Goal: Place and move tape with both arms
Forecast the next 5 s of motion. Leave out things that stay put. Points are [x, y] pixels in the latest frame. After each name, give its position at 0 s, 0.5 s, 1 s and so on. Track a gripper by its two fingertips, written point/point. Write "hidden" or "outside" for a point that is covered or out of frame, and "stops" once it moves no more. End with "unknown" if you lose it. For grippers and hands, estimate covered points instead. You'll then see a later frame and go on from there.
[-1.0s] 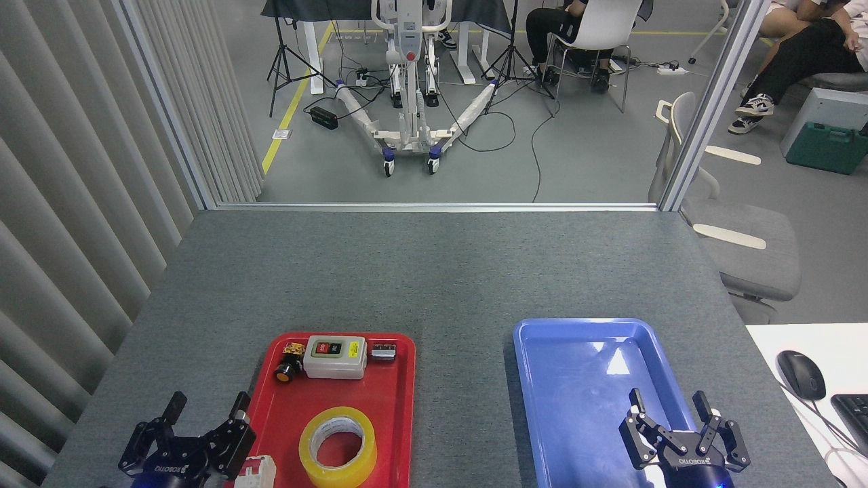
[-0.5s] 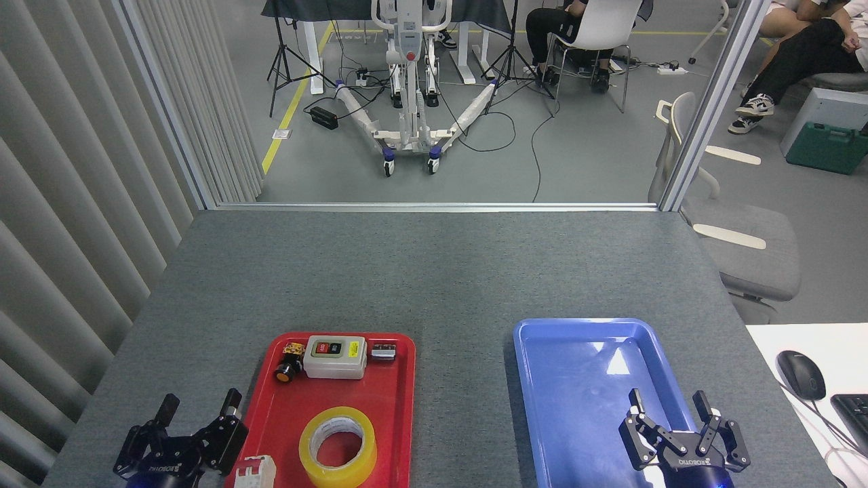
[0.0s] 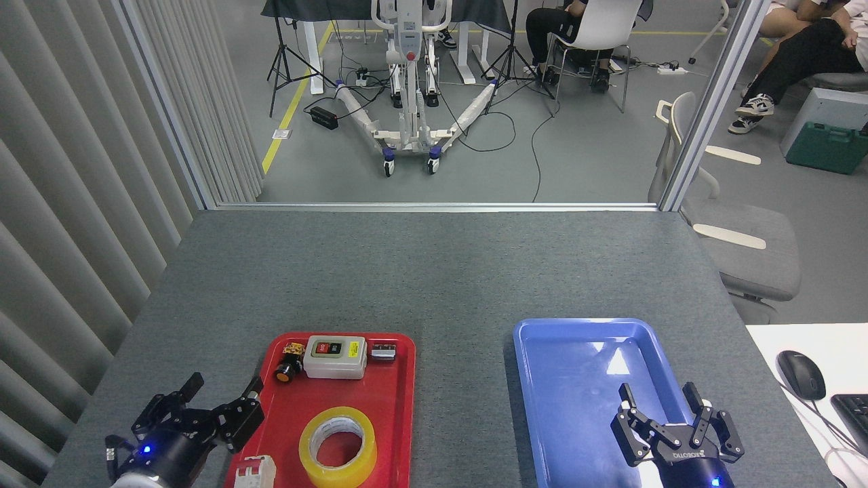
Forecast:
yellow tape roll: [338, 447] [338, 447] [339, 447] [346, 449] [395, 394] [454, 392] [481, 402] [502, 398] [539, 382] [607, 386] [640, 402]
robot's left gripper: [209, 375]/[264, 380] [285, 391]/[327, 420] [313, 407]/[336, 428] [331, 425]/[331, 425] [376, 374]/[376, 374] [445, 377]/[445, 377] [463, 383]/[463, 383] [472, 389]/[472, 389] [439, 369]/[455, 381] [311, 355]/[341, 370] [259, 382]/[317, 389]
robot's right gripper: [682, 384]/[623, 386] [681, 385]/[622, 388] [685, 383]/[626, 385] [684, 384]/[625, 385] [686, 385]/[626, 386] [599, 391]/[553, 426] [530, 417]/[493, 472] [485, 437]/[476, 450] [485, 436]/[485, 436] [599, 375]/[594, 375] [648, 410]/[591, 402]

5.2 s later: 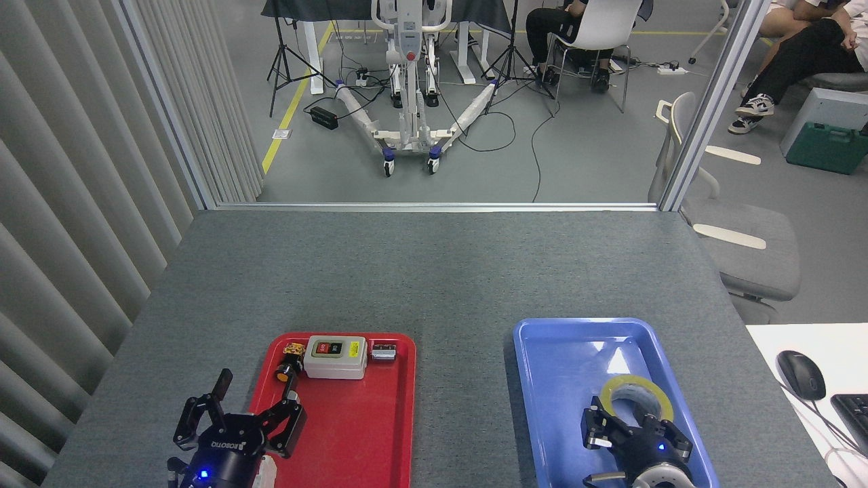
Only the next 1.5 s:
robot's left gripper: [234, 368]/[295, 373] [230, 358]/[290, 361] [226, 352]/[286, 355] [220, 353]/[280, 355]
robot's right gripper: [643, 412]/[587, 405] [648, 364]/[592, 367] [657, 366]/[600, 371] [659, 361]/[602, 366]

